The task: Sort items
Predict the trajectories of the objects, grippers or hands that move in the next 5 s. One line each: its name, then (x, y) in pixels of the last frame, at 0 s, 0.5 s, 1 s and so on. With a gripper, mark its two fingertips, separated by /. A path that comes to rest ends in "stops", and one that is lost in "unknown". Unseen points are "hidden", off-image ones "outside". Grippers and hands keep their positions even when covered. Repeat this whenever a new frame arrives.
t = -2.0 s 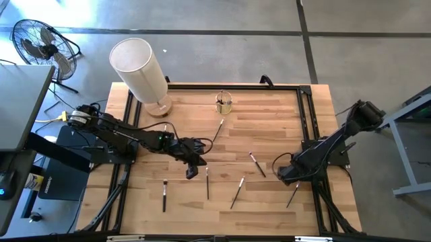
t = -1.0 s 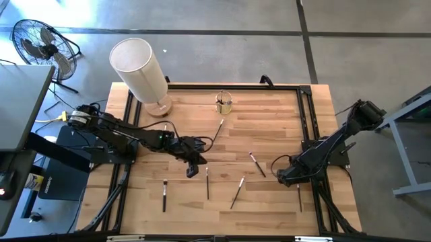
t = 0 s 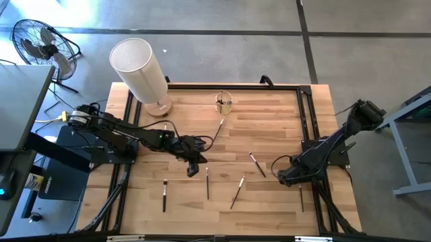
thin dark makeup brush: (301, 198) (301, 198) (301, 197) (296, 191) (275, 174) hidden (226, 88) (225, 94) (224, 98) stops
robot's left gripper: (207, 162)/(207, 162) (207, 161)/(207, 161) (208, 160)/(208, 160) (208, 161)/(208, 161) (209, 160)/(209, 160) (211, 150)/(211, 150) (213, 142)/(213, 142) (213, 140)/(213, 140) (213, 141)/(213, 141) (213, 147)/(214, 150) (207, 144)/(211, 148)
robot's right gripper: (296, 176)/(299, 175) (297, 174)/(300, 173) (297, 175)/(299, 174) (290, 167)/(290, 167) (267, 150)/(267, 150) (243, 113)/(243, 113) (231, 75)/(231, 75) (224, 90)/(224, 90) (230, 89)/(232, 85) (242, 123)/(244, 118) (253, 153)/(256, 150)

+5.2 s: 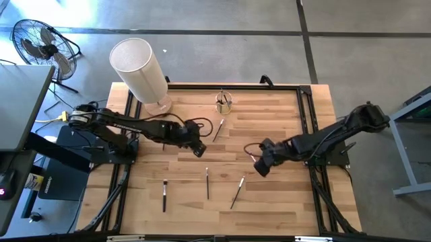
thin dark makeup brush: (164, 137) (164, 137) (164, 137) (164, 137) (164, 137) (164, 137) (164, 137) (165, 137) (166, 137) (198, 140) (215, 116)
robot's left gripper: (197, 139)/(203, 144) (174, 131)/(182, 133) (165, 131)/(173, 131) (163, 127)/(171, 128) (164, 126)/(172, 126) (165, 123)/(172, 123) (167, 123)/(170, 123) (169, 125)/(169, 125) (175, 130)/(175, 130) (205, 127)/(205, 127) (217, 106)/(217, 106)
robot's right gripper: (258, 163)/(260, 162) (256, 169)/(257, 167) (256, 168)/(257, 166) (255, 166)/(256, 164) (255, 166)/(256, 164) (254, 166)/(256, 164) (254, 166)/(256, 164) (254, 166)/(255, 164) (253, 166)/(254, 165) (257, 172)/(257, 170) (267, 168)/(267, 168)

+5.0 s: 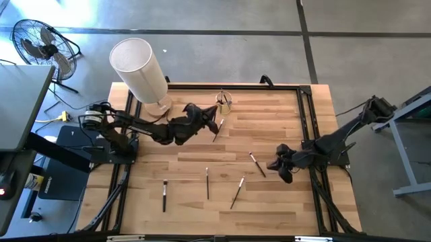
thin dark makeup brush: (215, 116) hidden hidden hidden (224, 103) hidden (223, 104) stops
robot's left gripper: (217, 106)/(217, 106) (230, 80)/(230, 80) (232, 76)/(232, 76) (233, 84)/(233, 84) (231, 85)/(235, 89) (247, 86)/(252, 93) (233, 137)/(234, 138) (212, 167)/(212, 167) (190, 160)/(190, 160) (184, 157)/(184, 157) (183, 159)/(183, 159)
robot's right gripper: (267, 168)/(267, 168) (263, 156)/(263, 156) (261, 148)/(261, 148) (261, 147)/(261, 147) (261, 148)/(261, 148) (261, 153)/(261, 153) (261, 156)/(261, 156) (256, 148)/(256, 148) (247, 140)/(247, 140) (251, 155)/(255, 151) (249, 152)/(253, 149)

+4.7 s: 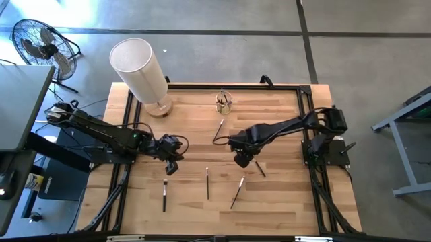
black makeup brush with silver ferrule: (257, 165) (257, 165) (257, 165) (256, 160) (235, 119) (224, 95) (224, 95) (224, 99) stops
robot's left gripper: (183, 158)/(183, 158) (183, 159)/(183, 159) (182, 159)/(182, 159) (183, 158)/(183, 158) (184, 152)/(184, 152) (187, 145)/(187, 145) (187, 145)/(187, 145) (187, 145)/(187, 145) (187, 140)/(188, 141) (186, 137)/(191, 144) (174, 151)/(182, 154)
robot's right gripper: (249, 154)/(253, 150) (249, 155)/(253, 151) (250, 154)/(250, 154) (249, 148)/(249, 148) (231, 110)/(231, 110) (223, 80)/(223, 80) (222, 86)/(222, 86) (225, 90)/(226, 86) (233, 102)/(234, 98) (249, 139)/(249, 139) (257, 164)/(257, 164)

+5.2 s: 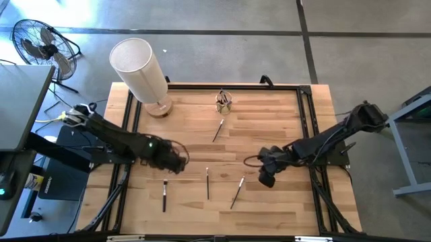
thick black makeup brush: (164, 196) (164, 196) (164, 196) (191, 172) (218, 149) (233, 130) (231, 119) (229, 107) (228, 100) stops
robot's left gripper: (165, 164)/(173, 165) (162, 180)/(170, 181) (161, 182)/(169, 183) (170, 184)/(171, 184) (212, 172)/(212, 172) (239, 98)/(239, 98) (230, 77)/(230, 77) (230, 89)/(231, 90) (229, 87)/(233, 92) (238, 106)/(242, 112) (228, 153)/(228, 154)
robot's right gripper: (259, 172)/(259, 171) (260, 175)/(260, 175) (259, 175)/(259, 175) (258, 176)/(258, 176) (258, 177)/(258, 177) (253, 162)/(253, 161) (250, 148)/(250, 148) (248, 145)/(248, 145) (248, 146)/(248, 146) (251, 156)/(252, 156) (259, 169)/(259, 169)

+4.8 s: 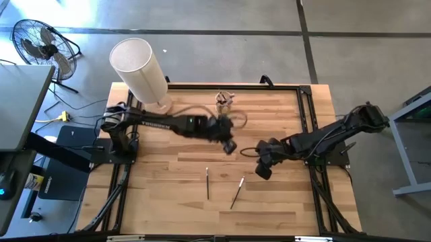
long slim makeup brush with silver ferrule: (238, 192) (238, 192) (238, 192) (238, 192) (238, 192) (239, 194) (245, 178) (246, 150) (235, 120) (224, 90) (223, 98)
robot's left gripper: (233, 135)/(233, 136) (213, 169)/(214, 169) (193, 163)/(193, 163) (189, 165)/(189, 165) (187, 167)/(187, 167) (187, 167)/(187, 167) (188, 166)/(188, 166) (191, 156)/(191, 156) (199, 139)/(199, 139) stops
robot's right gripper: (257, 163)/(257, 162) (260, 174)/(260, 174) (247, 172)/(247, 172) (244, 178)/(247, 177) (242, 177)/(247, 176) (242, 177)/(242, 177) (242, 164)/(242, 164) (252, 133)/(252, 133) (246, 81)/(246, 81) (223, 77)/(223, 77) (221, 90)/(222, 88)

